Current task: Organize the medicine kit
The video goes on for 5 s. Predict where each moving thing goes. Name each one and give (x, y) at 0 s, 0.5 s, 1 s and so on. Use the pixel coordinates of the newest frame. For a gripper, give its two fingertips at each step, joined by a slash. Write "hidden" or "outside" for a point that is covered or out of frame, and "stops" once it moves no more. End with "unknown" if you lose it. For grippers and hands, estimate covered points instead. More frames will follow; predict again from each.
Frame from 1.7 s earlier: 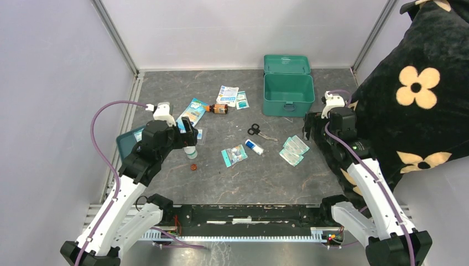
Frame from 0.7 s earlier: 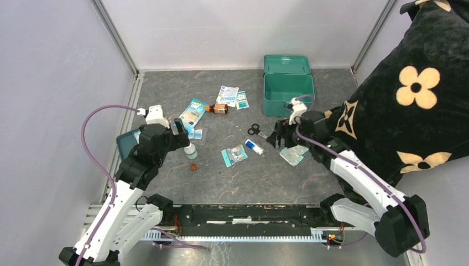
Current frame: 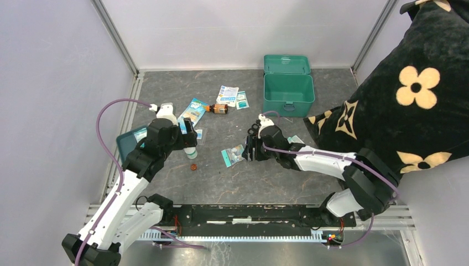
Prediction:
clear zip bag with teal header: (234, 155) (234, 155) (234, 156) (241, 136) (254, 108) (276, 89) (278, 93) (280, 97) stops
robot's left gripper: (174, 136)/(195, 133) (175, 135)/(196, 133) (176, 135)/(196, 133) (176, 136)/(197, 134) (176, 136)/(197, 134) (176, 136)/(197, 134) (176, 136)/(197, 134) (177, 135)/(198, 133) (199, 108)/(217, 107) (227, 93)/(239, 93) (232, 95)/(241, 96)
robot's right gripper: (243, 154)/(254, 152) (237, 149)/(248, 148) (241, 151)/(243, 150) (240, 142)/(240, 142) (268, 101)/(268, 101) (287, 85)/(287, 85) (287, 84)/(294, 85) (292, 98)/(303, 98) (292, 135)/(303, 134) (290, 150)/(299, 148) (289, 153)/(298, 152)

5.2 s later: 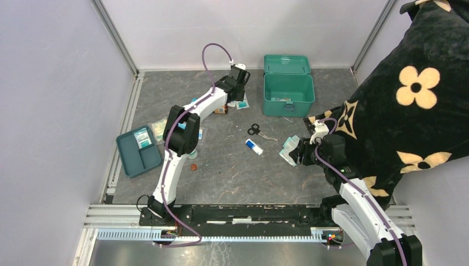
white gauze packet with blue print: (227, 96) hidden hidden hidden (248, 118) (248, 124) (250, 125) (252, 121) (278, 88) (284, 84) (284, 92)
robot's left gripper: (231, 96)/(239, 97) (231, 101)/(237, 102) (234, 101)/(234, 101) (232, 90)/(232, 90) (243, 123)/(243, 123) (244, 134)/(244, 134) (247, 136)/(247, 136) (241, 131)/(249, 135) (225, 129)/(244, 136) (217, 130)/(237, 135) (210, 131)/(232, 135)
robot's right gripper: (289, 153)/(297, 152) (289, 154)/(297, 153) (289, 154)/(297, 153) (287, 152)/(295, 152) (268, 132)/(275, 133) (252, 121)/(260, 124) (249, 124)/(254, 126) (252, 123)/(252, 123) (283, 86)/(283, 86) (289, 77)/(289, 77) (288, 83)/(293, 85)

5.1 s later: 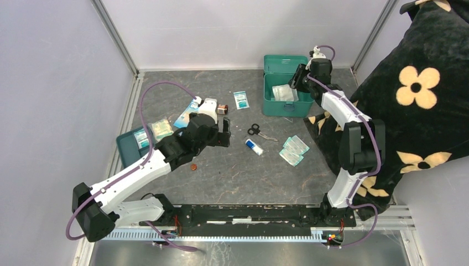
large light blue pouch: (191, 114) (191, 114) (191, 114) (191, 114) (191, 114) (191, 115) (195, 114) (195, 112) (224, 112) (235, 115) (239, 120)
robot's left gripper: (209, 130)/(230, 133) (192, 118)/(212, 116) (180, 111)/(196, 107) (174, 108)/(187, 105) (180, 111)/(190, 109) (184, 112)/(189, 111) (192, 112)/(192, 112) (181, 100)/(181, 100) (212, 106)/(212, 106) (231, 117)/(231, 117) (231, 120)/(231, 120)
robot's right gripper: (291, 82)/(297, 84) (301, 87)/(309, 88) (301, 110)/(310, 110) (294, 126)/(302, 125) (293, 127)/(301, 126) (293, 127)/(301, 126) (294, 128)/(302, 128) (294, 129)/(302, 128) (269, 128)/(277, 127) (252, 130)/(259, 128) (244, 132)/(248, 131)

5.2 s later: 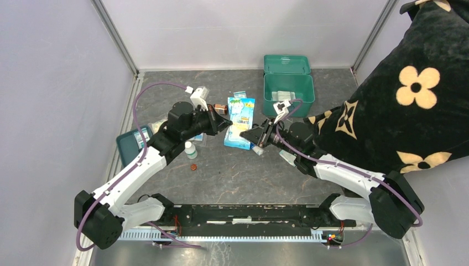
large light blue pouch: (240, 123) (251, 99) hidden hidden hidden (287, 89) stops
robot's left gripper: (232, 122)/(232, 122) (219, 119)/(232, 120) (207, 123)/(223, 124) (199, 121)/(216, 121) (196, 122)/(214, 122) (192, 124)/(210, 123) (179, 121)/(196, 117) (166, 122)/(181, 116) (166, 124)/(178, 121) (162, 126)/(172, 123) (165, 129)/(170, 127)
robot's right gripper: (241, 133)/(242, 133) (256, 104)/(256, 104) (290, 80)/(290, 80) (295, 81)/(295, 81) (293, 84)/(293, 84) (294, 80)/(294, 75) (304, 68)/(308, 64) (286, 100)/(293, 99) (283, 124)/(290, 122) (281, 128)/(287, 126) (281, 128)/(287, 126)

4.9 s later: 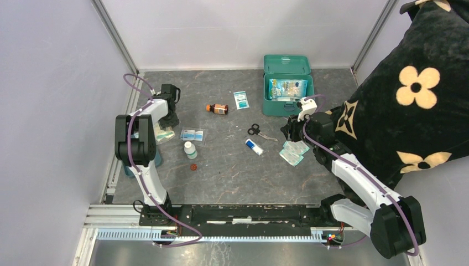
clear bag of cream gloves: (163, 132) (164, 130) (189, 120) (228, 112) (249, 127) (251, 132) (253, 134) (272, 108) (293, 79) (282, 89) (285, 94)
robot's left gripper: (164, 129)/(171, 127) (168, 127)/(168, 127) (175, 102)/(175, 102) (236, 118)/(236, 118) (250, 128)/(250, 128) (253, 131)/(253, 131) (254, 132)/(254, 132) (240, 126)/(254, 129) (198, 111)/(213, 111) (190, 117)/(205, 117) (187, 116)/(202, 115)
robot's right gripper: (281, 128)/(287, 126) (280, 128)/(287, 126) (273, 127)/(280, 125) (260, 119)/(266, 117) (258, 117)/(264, 118) (254, 120)/(261, 122) (256, 122)/(256, 122) (271, 108)/(271, 108) (294, 78)/(294, 78) (289, 78)/(289, 78) (283, 83)/(286, 78)

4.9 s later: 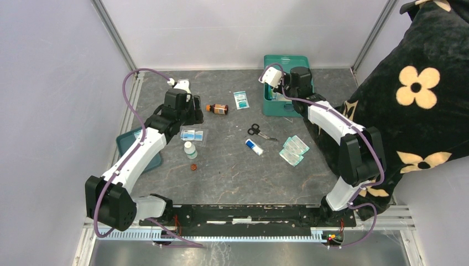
robot's left gripper: (188, 116)/(202, 115) (188, 116)/(202, 115) (189, 115)/(203, 114) (187, 115)/(202, 114) (188, 116)/(202, 115) (187, 115)/(201, 114) (188, 116)/(202, 114) (188, 116)/(202, 114) (179, 118)/(193, 115) (174, 133)/(187, 127) (177, 138)/(187, 134)
robot's right gripper: (284, 83)/(287, 78) (287, 78)/(291, 74) (289, 78)/(290, 78) (291, 79)/(291, 79) (291, 81)/(291, 81) (289, 85)/(289, 85) (287, 88)/(287, 88) (291, 65)/(294, 65) (286, 97)/(290, 97) (275, 125)/(280, 123) (275, 133)/(279, 131)

